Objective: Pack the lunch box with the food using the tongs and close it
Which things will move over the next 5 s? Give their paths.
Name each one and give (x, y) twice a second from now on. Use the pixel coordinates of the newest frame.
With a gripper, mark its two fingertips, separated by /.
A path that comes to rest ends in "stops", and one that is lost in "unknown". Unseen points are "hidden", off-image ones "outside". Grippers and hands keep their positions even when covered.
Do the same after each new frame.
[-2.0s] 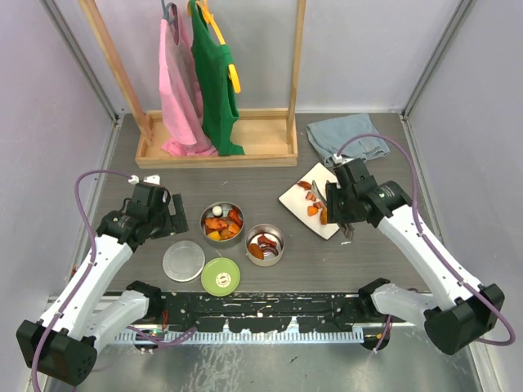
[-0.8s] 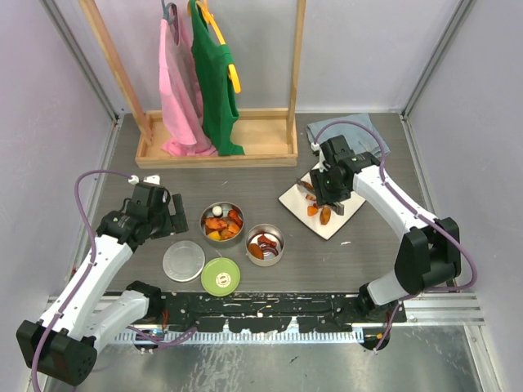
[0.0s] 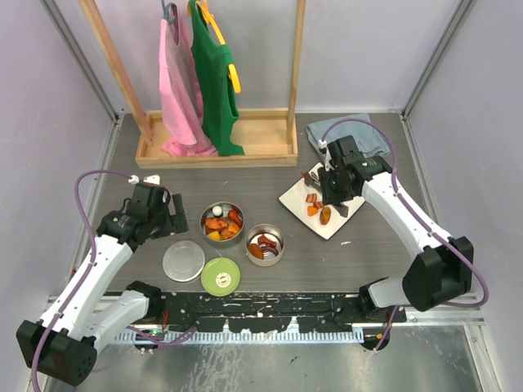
metal tongs: (325, 193) (314, 203) (298, 221) (283, 244) (284, 252) (286, 254) (286, 253) (286, 251) (289, 244) (316, 215) (340, 207)
reddish-brown meat piece: (308, 178) (291, 182) (271, 198) (258, 227) (262, 235) (266, 237) (268, 238) (270, 238) stops
robot's right gripper: (325, 203)/(333, 201) (319, 206)/(328, 206) (289, 236)/(296, 235) (282, 253)/(291, 250) (285, 263)/(294, 260) (288, 265)/(297, 262) (289, 263)/(301, 260) (287, 262)/(298, 258) (285, 252)/(297, 249) (310, 228)/(324, 226) (329, 219)/(343, 220)

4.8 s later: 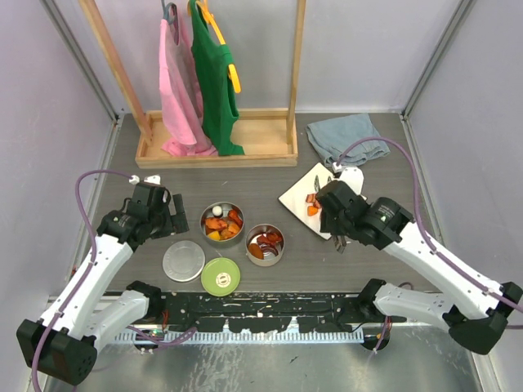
metal tongs: (332, 211) (352, 199) (353, 196) (349, 203) (346, 207) (346, 208) (346, 208) (346, 208) (346, 209) (343, 208) (335, 206)
sushi roll: hidden (337, 194) (337, 194) (337, 194) (337, 194) (337, 194) (337, 194) (336, 194) (336, 194) (331, 190) (318, 185)
robot's right gripper: (325, 222)/(338, 222) (347, 205)/(360, 208) (348, 203)/(361, 206) (346, 209)/(359, 212) (341, 217)/(355, 220) (340, 215)/(353, 219) (341, 216)/(352, 219) (340, 217)/(352, 220) (341, 216)/(351, 219) (338, 217)/(347, 219) (332, 211)/(339, 213)

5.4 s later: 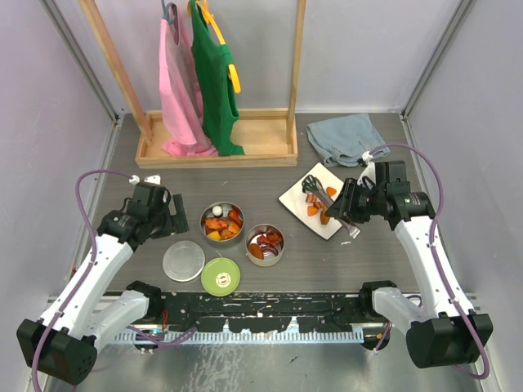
metal tongs: (330, 206) (320, 211) (307, 227) (294, 244) (288, 251) (287, 243) (301, 233) (326, 221) (335, 224) (335, 229) (335, 232)
sushi roll: (310, 185) (294, 191) (279, 212) (264, 234) (255, 245) stops
robot's right gripper: (327, 213)/(335, 215) (317, 219)/(324, 220) (307, 232)/(315, 231) (294, 255)/(302, 252) (290, 260)/(298, 256) (285, 258)/(297, 252) (295, 236)/(310, 230) (325, 223)/(341, 223) (330, 235)/(345, 235) (332, 240)/(346, 240) (332, 242)/(343, 241)

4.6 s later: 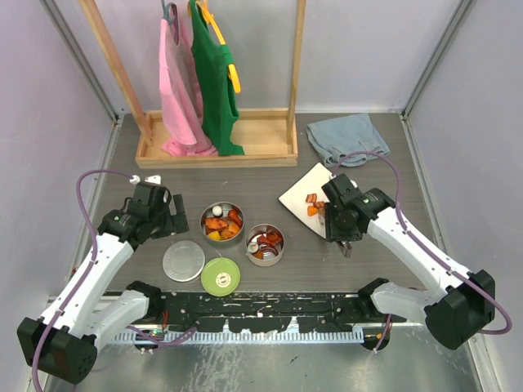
metal tongs: (335, 230) (336, 231) (337, 223) (329, 221) (314, 224) (303, 233) (293, 243) (290, 246) (290, 242) (296, 233) (313, 220)
golden-brown chicken wing: (325, 216) (326, 214) (327, 207) (314, 204) (289, 209) (277, 219) (268, 232) (266, 238) (264, 241) stops
robot's right gripper: (331, 240)/(345, 240) (332, 241)/(343, 241) (336, 232)/(346, 232) (325, 229)/(334, 230) (309, 233)/(317, 233) (295, 247)/(303, 245) (292, 256)/(301, 253) (291, 256)/(300, 253) (289, 252)/(300, 248) (290, 249)/(301, 245) (316, 222)/(330, 221)

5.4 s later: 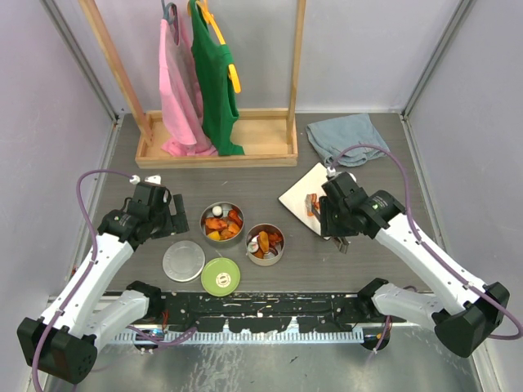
metal tongs: (328, 223) (326, 226) (324, 227) (324, 228) (324, 227) (319, 223) (306, 230) (286, 248) stops
orange carrot chunk: (312, 211) (315, 210) (314, 210) (314, 210) (313, 209) (303, 205) (280, 213) (256, 236) stops
robot's right gripper: (323, 232)/(338, 231) (323, 236)/(338, 235) (321, 235)/(334, 235) (321, 235)/(331, 234) (321, 235)/(331, 235) (320, 230)/(330, 230) (303, 239)/(312, 238) (287, 259)/(295, 255) stops

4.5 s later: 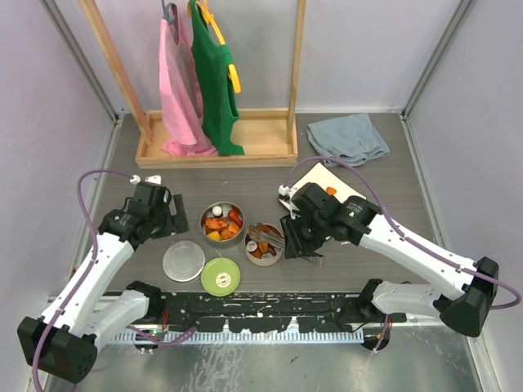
metal tongs: (285, 245) (285, 245) (285, 245) (287, 243) (296, 236) (314, 224) (332, 213) (342, 205) (339, 207) (339, 207) (328, 219)
red-orange food slice: (330, 192) (330, 192) (330, 192) (330, 192) (330, 192) (331, 192) (331, 191) (332, 191) (330, 191) (330, 191) (312, 203)
robot's right gripper: (287, 255)/(295, 251) (286, 256)/(294, 252) (284, 256)/(294, 251) (288, 256)/(296, 252) (295, 235)/(308, 230) (329, 220)/(346, 220) (336, 218)/(353, 219) (337, 213)/(353, 214) (335, 216)/(347, 216) (336, 216)/(346, 216) (328, 212)/(337, 213)

